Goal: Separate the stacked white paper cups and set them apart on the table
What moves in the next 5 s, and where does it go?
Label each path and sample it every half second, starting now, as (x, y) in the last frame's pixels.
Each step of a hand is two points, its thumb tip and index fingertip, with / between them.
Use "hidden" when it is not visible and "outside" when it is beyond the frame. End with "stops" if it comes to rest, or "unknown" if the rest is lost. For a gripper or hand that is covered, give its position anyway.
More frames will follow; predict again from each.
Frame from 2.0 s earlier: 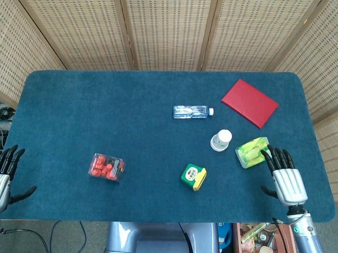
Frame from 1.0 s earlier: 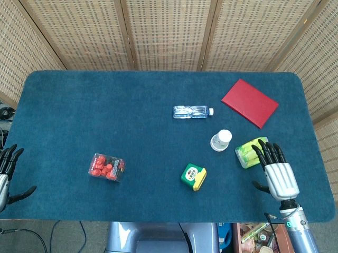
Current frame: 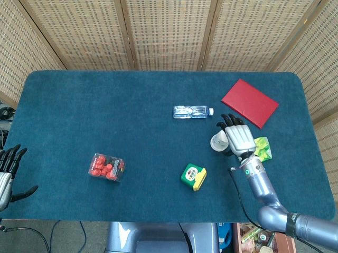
stack of white paper cups: (221, 140) (221, 140) (222, 140) (219, 141) (212, 139) (201, 131) (179, 129) (179, 125) (178, 123) (171, 121) (173, 122)
white paper cup with blue flower: (220, 142) (220, 142) (221, 142) (218, 142) (210, 139) (199, 132) (177, 130) (177, 126) (176, 123) (169, 121) (171, 122)
left robot hand: (37, 187)/(26, 149) (37, 187)/(27, 150) (38, 187)/(27, 150) (38, 187)/(27, 150) (39, 186)/(27, 148) (44, 182)/(31, 145) (49, 179)/(37, 142) (78, 167)/(68, 131) (107, 157)/(103, 127) (116, 148)/(113, 123) (126, 145)/(124, 128)
right robot hand: (223, 152)/(217, 124) (224, 150)/(219, 125) (225, 149)/(222, 128) (221, 149)/(220, 130) (214, 146)/(215, 129) (203, 139)/(208, 121) (182, 138)/(187, 118) (183, 133)/(187, 114) (181, 131)/(185, 112) (175, 129)/(178, 109) (176, 130)/(179, 111)

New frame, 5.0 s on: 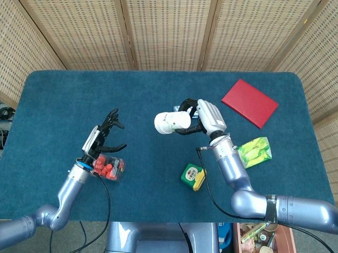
stack of white paper cups: (173, 122) (173, 124) (173, 125) (170, 127) (170, 128) (171, 128) (172, 129) (172, 129) (175, 127) (180, 125) (192, 126)
white paper cup with blue flower: (171, 122) (171, 124) (171, 126) (168, 128) (168, 128) (169, 129) (169, 130) (168, 130) (164, 129) (151, 131) (133, 129)
left robot hand: (126, 145)/(124, 128) (134, 139)/(132, 126) (143, 139)/(141, 129) (149, 140)/(148, 130) (155, 140)/(152, 130) (159, 141)/(154, 128) (159, 139)/(155, 128) (158, 138)/(154, 128) (153, 137)/(150, 128) (139, 137)/(137, 130) (121, 132)/(120, 128)
right robot hand: (176, 130)/(179, 111) (176, 132)/(180, 112) (176, 133)/(180, 114) (173, 135)/(176, 116) (173, 136)/(175, 117) (174, 137)/(177, 117) (174, 137)/(177, 118) (175, 138)/(177, 118) (178, 136)/(181, 117) (183, 134)/(186, 115) (195, 134)/(199, 116)

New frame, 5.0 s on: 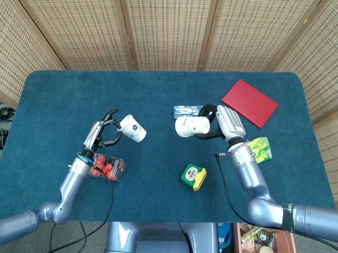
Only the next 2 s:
stack of white paper cups: (192, 126) (213, 133) (222, 141) (211, 146) (213, 147)
white paper cup with blue flower: (133, 129) (114, 132) (106, 141) (105, 136) (105, 136)
left robot hand: (121, 132)/(120, 128) (107, 137)/(107, 132) (91, 143)/(94, 128) (79, 157)/(76, 124) (62, 174)/(59, 141)
right robot hand: (195, 134)/(199, 116) (215, 141)/(218, 123) (228, 149)/(229, 129) (240, 157)/(239, 130) (254, 169)/(252, 137)

